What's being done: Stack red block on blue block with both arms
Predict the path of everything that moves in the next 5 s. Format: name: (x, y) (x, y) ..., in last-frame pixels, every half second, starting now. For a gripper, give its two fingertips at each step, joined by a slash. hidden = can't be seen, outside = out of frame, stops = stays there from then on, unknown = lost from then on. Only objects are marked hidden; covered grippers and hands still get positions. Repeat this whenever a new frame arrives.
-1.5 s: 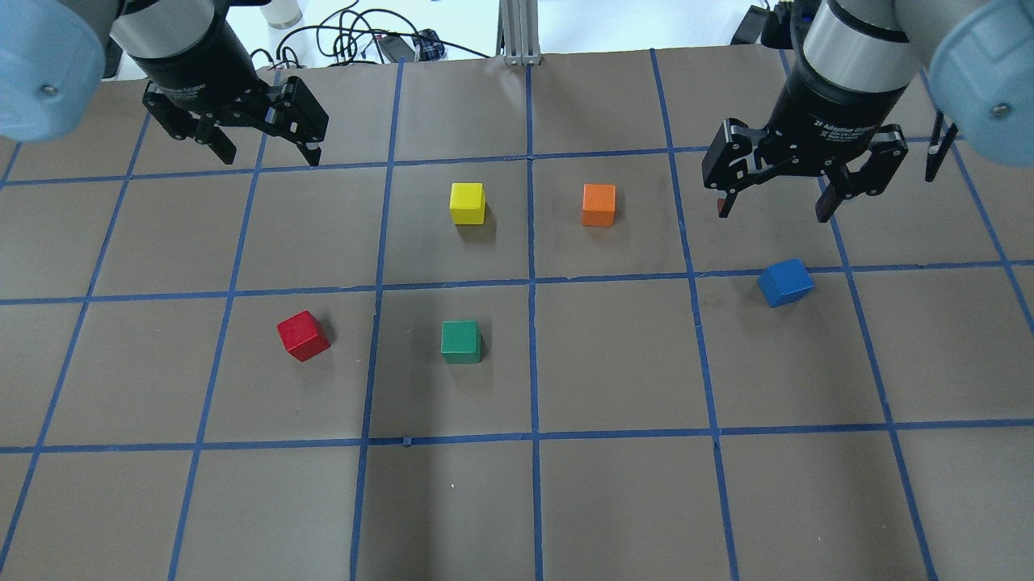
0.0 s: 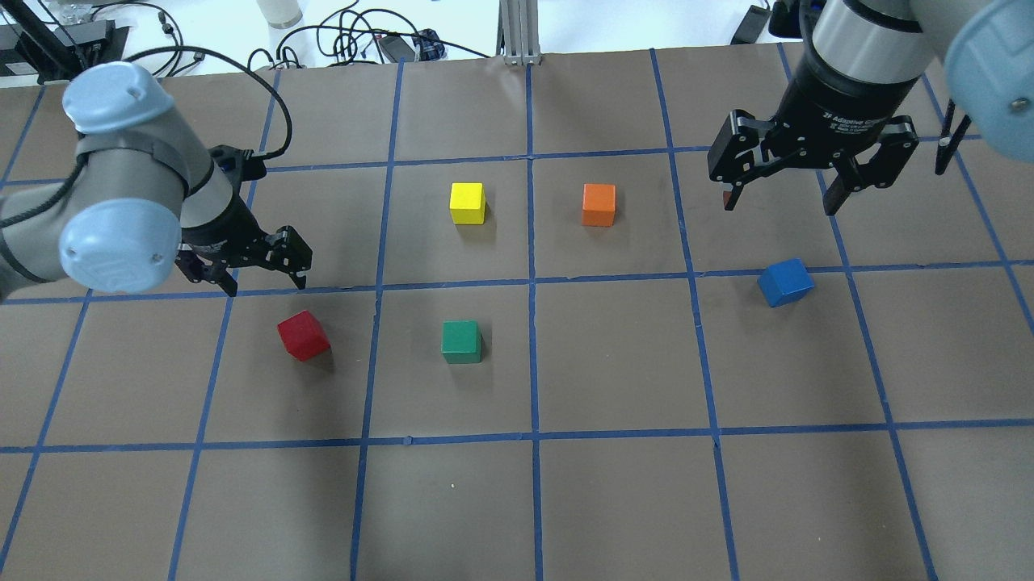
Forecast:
red block: (302, 336) (302, 332) (301, 329) (308, 312) (408, 260) (495, 262) (522, 269) stops
robot's left gripper: (237, 291)/(300, 284) (261, 318)/(319, 307) (277, 340)/(323, 327) (290, 316)/(324, 307) (388, 253)/(423, 254) (478, 259)/(511, 264) (506, 265)/(539, 268) (490, 247)/(548, 252) (332, 193)/(396, 200) (227, 173)/(305, 177) (223, 177)/(303, 175)
robot's right gripper: (730, 203)/(822, 208) (730, 197)/(821, 202) (726, 185)/(816, 190) (725, 176)/(816, 182) (725, 178)/(815, 183) (724, 178)/(814, 183) (729, 177)/(819, 182) (731, 174)/(822, 179) (731, 174)/(822, 180) (727, 179)/(817, 185) (721, 189)/(808, 196)

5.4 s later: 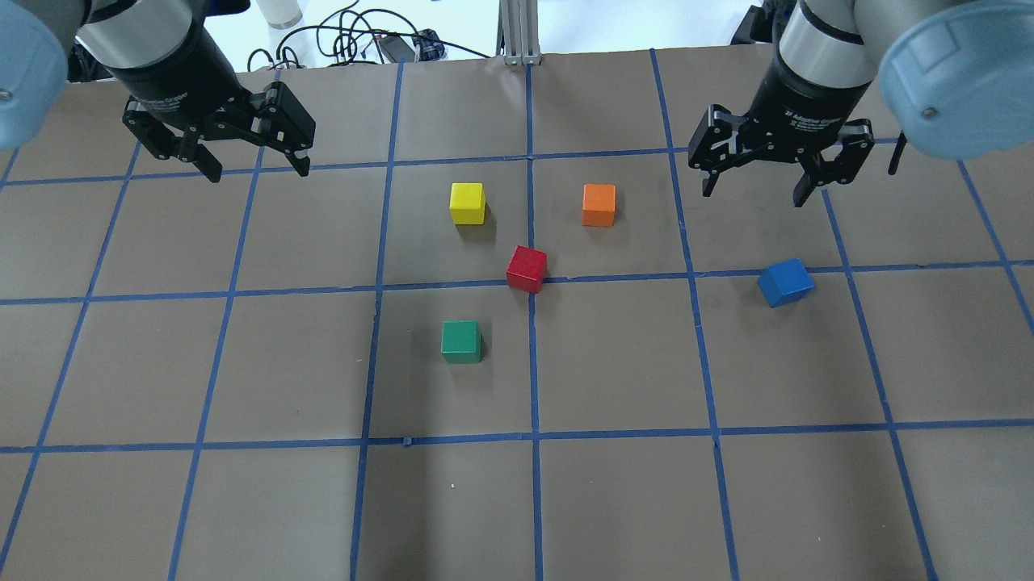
red block: (527, 268) (527, 268) (527, 268) (527, 268) (527, 268) (527, 268) (526, 268) (524, 270) (538, 260) (594, 220) (670, 191)
robot's left gripper: (222, 175)/(303, 169) (222, 175)/(303, 166) (229, 179)/(311, 170) (234, 178)/(317, 170) (224, 179)/(308, 172) (220, 178)/(305, 171) (220, 176)/(305, 169) (218, 174)/(303, 167) (210, 172)/(295, 168) (194, 171)/(282, 169) (192, 172)/(280, 170)
robot's right gripper: (710, 190)/(793, 200) (673, 182)/(750, 200) (604, 182)/(671, 200) (548, 210)/(609, 227) (522, 228)/(579, 244) (510, 240)/(564, 258) (507, 256)/(561, 273) (505, 262)/(557, 277) (507, 267)/(539, 276) (538, 225)/(572, 234) (647, 191)/(686, 198)

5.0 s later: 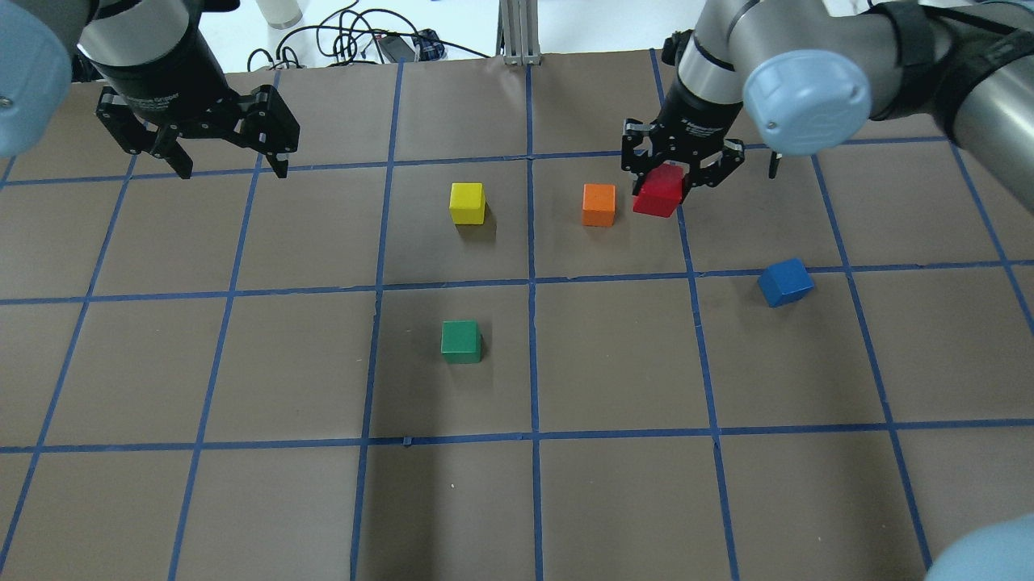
red block: (659, 190) (768, 201) (808, 230) (805, 240) (803, 253) (801, 258) stops
robot's left gripper: (192, 172)/(280, 170) (206, 174)/(292, 170) (209, 175)/(295, 169) (216, 167)/(301, 158) stops
robot's right gripper: (637, 192)/(675, 199) (759, 204)/(799, 204) (789, 236)/(827, 233) (786, 246)/(822, 240) (786, 260)/(822, 255) (785, 263)/(820, 259) (784, 262)/(819, 257) (784, 263)/(819, 258) (782, 269)/(817, 264) (780, 271)/(818, 266) (779, 254)/(841, 246)

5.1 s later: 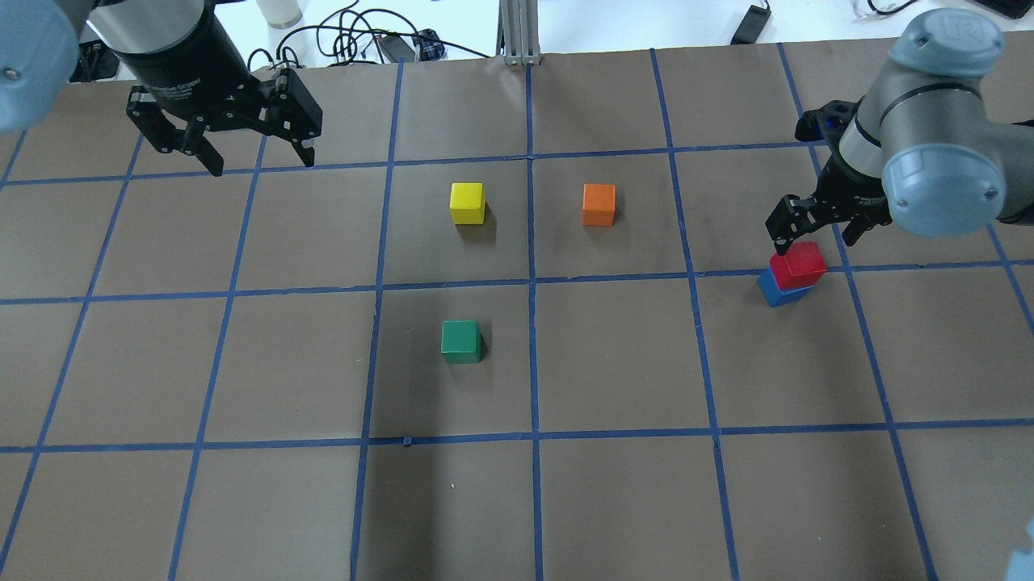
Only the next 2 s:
robot's right gripper: (781, 249)/(844, 242) (784, 226)/(852, 220) (763, 193)/(839, 193) (709, 187)/(790, 192) (719, 190)/(802, 194)

